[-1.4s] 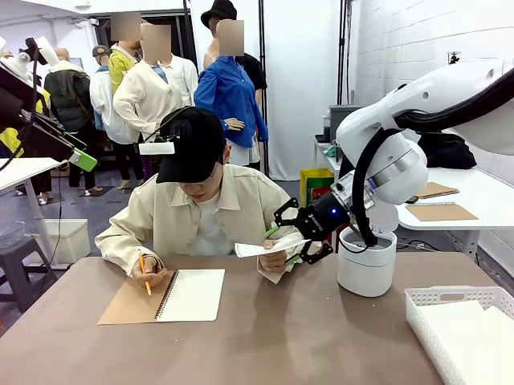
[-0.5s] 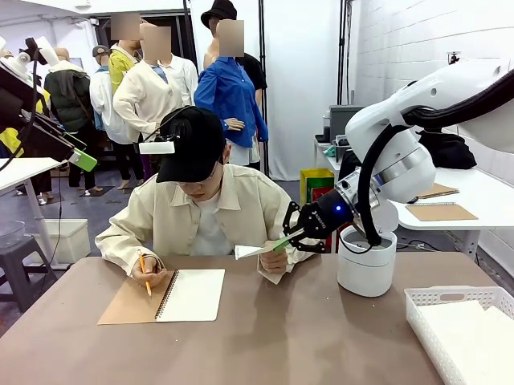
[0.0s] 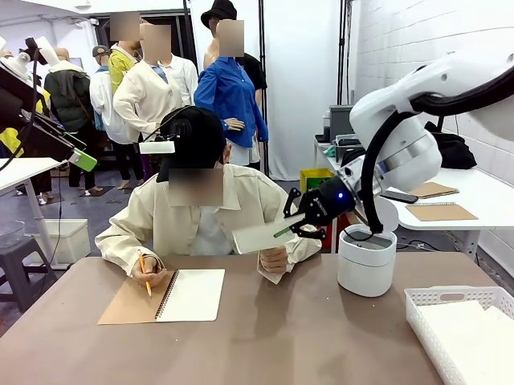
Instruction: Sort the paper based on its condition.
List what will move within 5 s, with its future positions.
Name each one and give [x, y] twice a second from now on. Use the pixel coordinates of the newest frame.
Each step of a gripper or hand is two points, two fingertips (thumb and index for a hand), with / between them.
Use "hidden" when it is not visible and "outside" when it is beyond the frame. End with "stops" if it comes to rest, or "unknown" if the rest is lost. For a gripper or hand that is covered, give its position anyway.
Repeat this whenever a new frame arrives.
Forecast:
white sheet of paper: [269, 234] [304, 212] [338, 190] [374, 174] [413, 182] [441, 196] [461, 214] [480, 241] [484, 284] [480, 303] [477, 308]
orange pencil: [145, 273] [164, 268] [183, 262] [198, 258] [196, 259] [195, 259] [194, 258] stops
hand on the left: [149, 271]/[148, 282] [168, 267]/[168, 276] [187, 263]/[187, 271] [202, 260]/[203, 267] [201, 260]/[201, 268] [200, 260]/[199, 268] [199, 260]/[198, 267] [198, 259]/[197, 267] stops
hand on the right: [267, 245]/[261, 253] [248, 260]/[243, 267] [229, 274]/[225, 281] [214, 286]/[210, 293] stops
robot's right gripper: [273, 235]/[272, 235] [286, 202]/[286, 202] [326, 174]/[326, 174] [372, 165]/[372, 165] [422, 176]/[422, 176] [424, 177]/[423, 177] [437, 182]/[437, 182] [487, 230]/[487, 230] [492, 290]/[492, 289] [489, 290]/[488, 290] [476, 290]/[475, 290]

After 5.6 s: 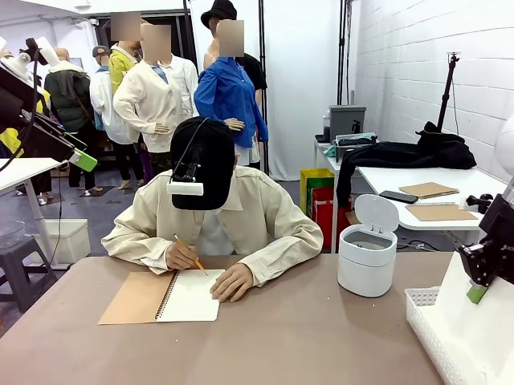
white sheet of paper: [475, 316] [472, 320] [468, 320] [475, 320] [483, 328] [484, 334] [483, 335] [483, 338] [484, 340] [485, 342] [486, 346]
robot's right gripper: [476, 303]/[475, 303] [473, 311]/[473, 311] [460, 309]/[459, 309] [474, 304]/[473, 304] [503, 316]/[502, 316] [496, 323]/[495, 323] [495, 323]/[494, 323] [512, 331]/[486, 322] outside/[490, 319] outside/[465, 317] outside/[482, 288]

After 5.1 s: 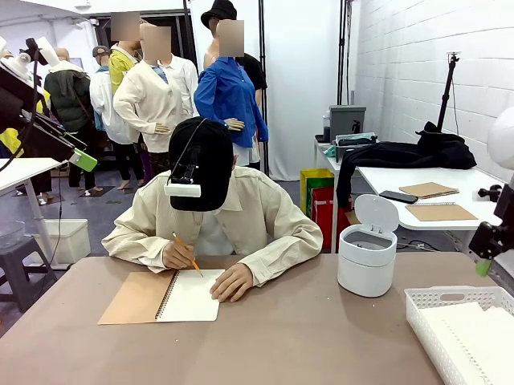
robot's right gripper: outside/[483, 280] [504, 242]/[463, 240] [488, 226]/[450, 222] [461, 218]/[428, 211] [375, 164]/[358, 155] [335, 153]/[327, 151] [325, 154]/[321, 163] [323, 155]/[318, 166] [323, 155]/[316, 165] [319, 154]/[308, 168] [309, 159]/[291, 174]

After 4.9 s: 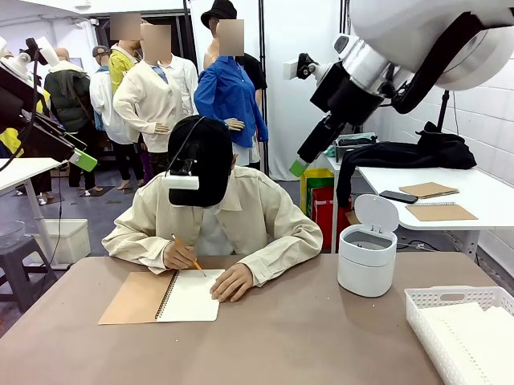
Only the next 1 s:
robot's right gripper: [312, 157]/[294, 172] [303, 157]/[283, 172] [302, 157]/[283, 171]

